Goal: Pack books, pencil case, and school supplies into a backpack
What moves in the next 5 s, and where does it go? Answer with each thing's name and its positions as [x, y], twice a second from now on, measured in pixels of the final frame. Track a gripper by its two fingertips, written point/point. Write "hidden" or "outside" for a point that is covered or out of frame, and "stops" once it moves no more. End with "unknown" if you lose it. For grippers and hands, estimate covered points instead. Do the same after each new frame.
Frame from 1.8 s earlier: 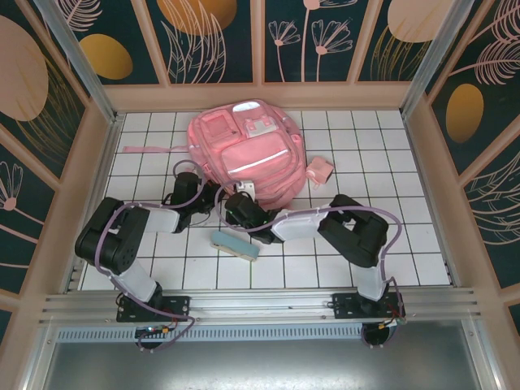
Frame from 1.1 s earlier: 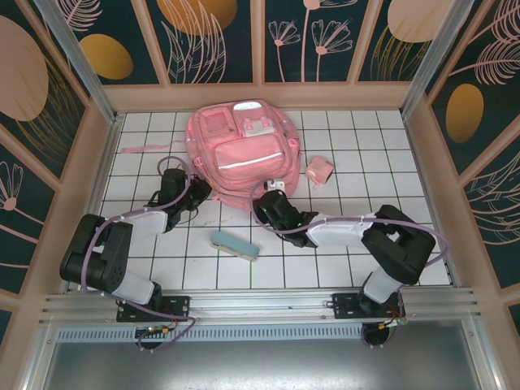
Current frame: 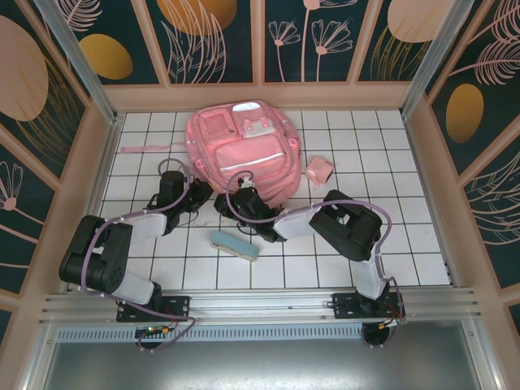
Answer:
pink backpack: [243, 154] [243, 154] [242, 154] [237, 159] [234, 162] stops
robot's left gripper: [212, 185]/[212, 185] [212, 185]/[212, 185] [209, 187]/[209, 186] [188, 186]/[189, 184] [214, 195]/[223, 186] [235, 208]/[246, 198] [238, 202]/[238, 202] stops
robot's right gripper: [216, 197]/[222, 198] [217, 195]/[217, 195] [242, 201]/[242, 201] [271, 198]/[271, 198] [269, 201]/[269, 201] [269, 206]/[269, 206] [267, 206]/[275, 206] [263, 202]/[270, 201] [261, 200]/[266, 200] [259, 196]/[264, 195] [260, 197]/[260, 197]

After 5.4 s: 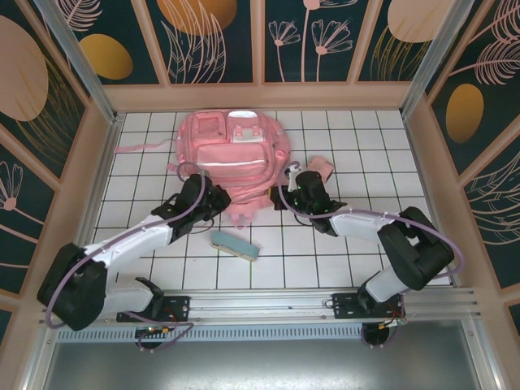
pink backpack: [232, 161] [229, 166] [232, 168] stops
pink pencil sharpener: [319, 171] [319, 171] [319, 171] [319, 171] [319, 171] [320, 170] [322, 169] [329, 170] [333, 171] stops
robot's left gripper: [227, 194]/[227, 193] [206, 202]/[218, 193] [243, 192]/[260, 189] [254, 190]/[271, 196] [266, 191]/[267, 191] [259, 196]/[260, 197] [255, 196]/[256, 197] [250, 195]/[259, 199] [249, 176]/[259, 178] [238, 188]/[246, 189] [237, 191]/[245, 192]
robot's right gripper: [271, 187]/[271, 187] [277, 189]/[277, 189] [275, 191]/[275, 191] [282, 192]/[282, 192] [283, 190]/[283, 190] [290, 182]/[290, 182] [295, 164]/[295, 164] [295, 159]/[299, 160] [296, 159]/[304, 160] [277, 155]/[286, 154] [270, 155]/[280, 155]

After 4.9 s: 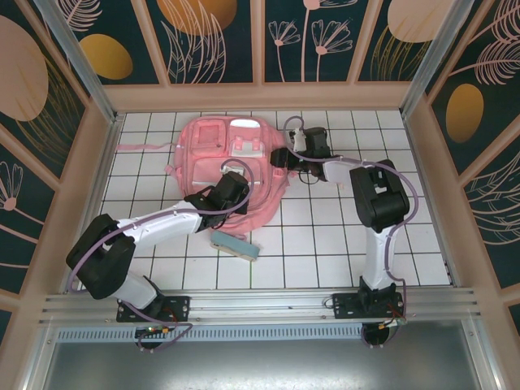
robot's left gripper: [237, 191]/[245, 192] [237, 191]/[245, 192] [238, 193]/[246, 194] [238, 193]/[246, 194] [238, 194]/[246, 194] [238, 194]/[246, 194] [238, 194]/[246, 195] [242, 193]/[246, 193] [244, 191]/[248, 191] [247, 178]/[251, 178] [259, 163]/[271, 164]
robot's right gripper: [270, 156]/[281, 156] [269, 156]/[276, 156] [270, 161]/[276, 161] [272, 163]/[279, 163] [270, 166]/[277, 166] [272, 163]/[277, 164] [275, 165]/[276, 165] [275, 166]/[275, 166] [272, 180]/[272, 180] [265, 200]/[265, 200] [265, 206]/[265, 206]

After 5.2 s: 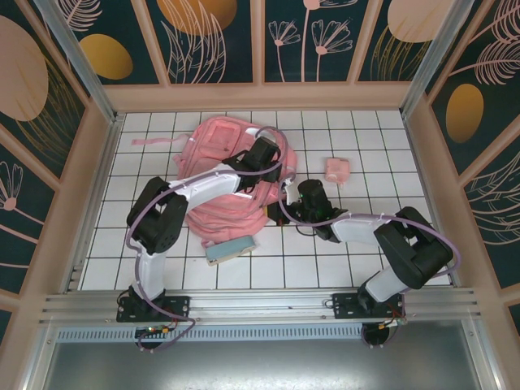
robot's left gripper: [261, 162]/[276, 164] [261, 152]/[272, 154] [259, 145]/[269, 145] [215, 157]/[228, 153] [214, 199]/[222, 196] [233, 212]/[241, 210] [244, 206]/[258, 204] [244, 207]/[254, 207] [245, 204]/[255, 204] [240, 207]/[244, 207] [238, 208]/[246, 208]
robot's right gripper: [264, 206]/[265, 205] [265, 203]/[265, 203] [246, 207]/[246, 207] [244, 209]/[244, 209] [237, 212]/[244, 208] [260, 203]/[270, 200] [269, 204]/[278, 202] [272, 203]/[281, 201] [272, 204]/[281, 202] [271, 205]/[280, 203] [262, 195]/[270, 195]

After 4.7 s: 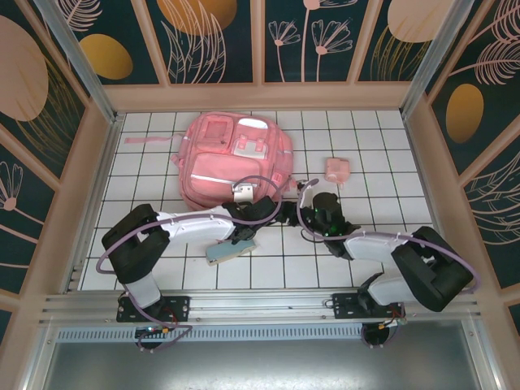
robot's left gripper: [238, 208]/[246, 207] [235, 209]/[243, 208] [234, 209]/[242, 208] [235, 209]/[244, 207] [240, 207]/[250, 205] [239, 205]/[252, 202] [242, 204]/[242, 204] [221, 206]/[222, 205] [221, 199]/[246, 195] [234, 198]/[260, 196] [232, 200]/[253, 197]
robot's right gripper: [269, 203]/[278, 201] [259, 192]/[267, 192] [257, 191]/[265, 193] [258, 191]/[261, 192] [259, 185]/[259, 185] [258, 185]/[258, 186] [258, 184]/[259, 184] [261, 181]/[262, 181] stops

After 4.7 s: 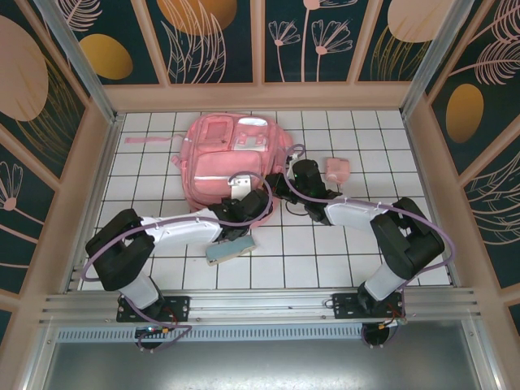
robot's left gripper: [235, 198]/[257, 196] [231, 202]/[250, 199] [228, 203]/[256, 201] [224, 203]/[246, 199] [229, 203]/[242, 201] [237, 202]/[238, 202] [216, 200]/[216, 200] [201, 198]/[205, 197] [196, 180]/[221, 177] [216, 174]/[246, 182] [220, 179]/[249, 190]
robot's right gripper: [262, 178]/[262, 178] [259, 180]/[259, 180] [258, 170]/[259, 170] [258, 171]/[259, 171] [259, 170]/[259, 170] [260, 170]/[260, 170] [269, 168]/[269, 168] [274, 165]/[274, 165] [273, 158]/[273, 158] [271, 155]/[271, 155] [272, 150]/[272, 150]

